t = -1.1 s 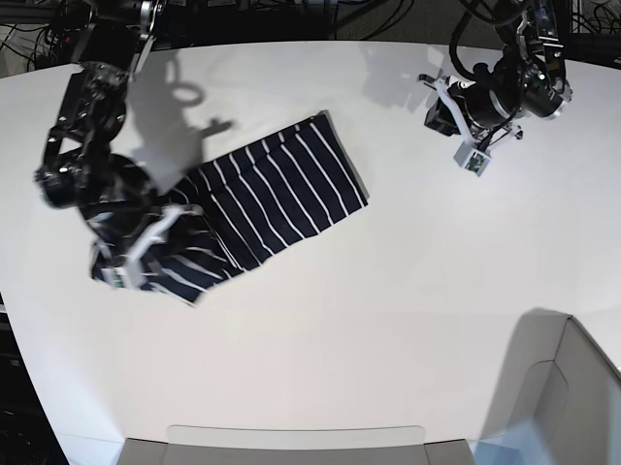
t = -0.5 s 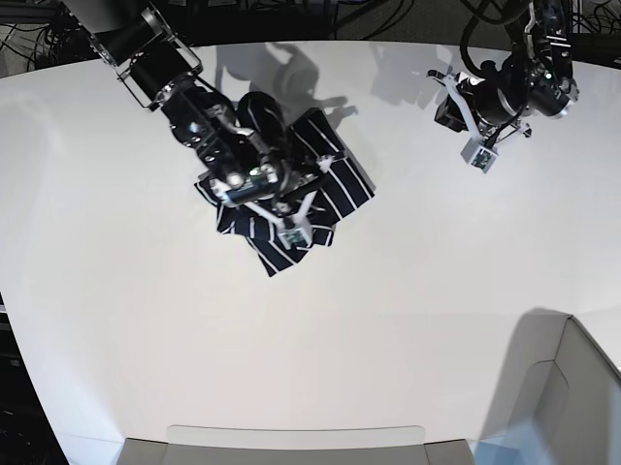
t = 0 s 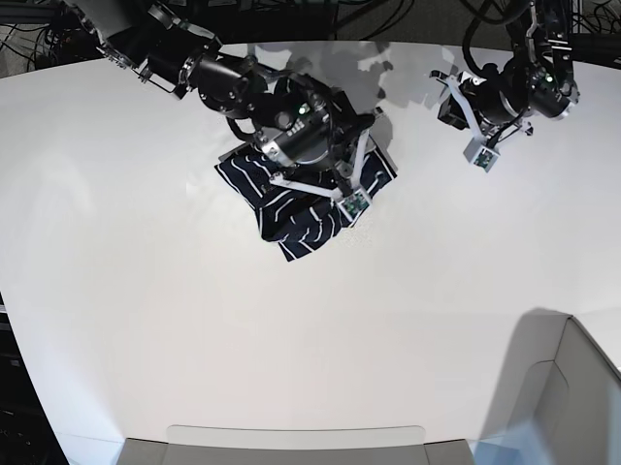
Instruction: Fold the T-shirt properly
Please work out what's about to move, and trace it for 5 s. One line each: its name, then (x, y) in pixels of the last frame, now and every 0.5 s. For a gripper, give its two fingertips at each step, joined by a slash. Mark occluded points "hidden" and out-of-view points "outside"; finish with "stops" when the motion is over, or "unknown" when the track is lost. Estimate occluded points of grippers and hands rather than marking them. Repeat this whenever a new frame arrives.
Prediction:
navy white-striped T-shirt: (306, 179) (322, 174) (330, 161) (330, 161) (330, 161) (425, 265) (429, 272) (433, 277) stops
left gripper: (373, 116)/(370, 123) (380, 84)/(375, 129) (316, 192)/(286, 231) (227, 239)/(205, 276) (256, 197)/(244, 225) (258, 77)/(285, 149) (237, 64)/(241, 140) (218, 57)/(201, 134) (203, 66)/(172, 134) outside outside
right gripper: (439, 115)/(443, 122) (437, 115)/(442, 122) (422, 122)/(427, 129) (358, 140)/(363, 148) (315, 111)/(319, 119) (460, 192)/(463, 199) (465, 219)/(470, 225) (474, 246)/(480, 251) (490, 249)/(497, 252) (502, 174)/(509, 175) (531, 104)/(538, 104)

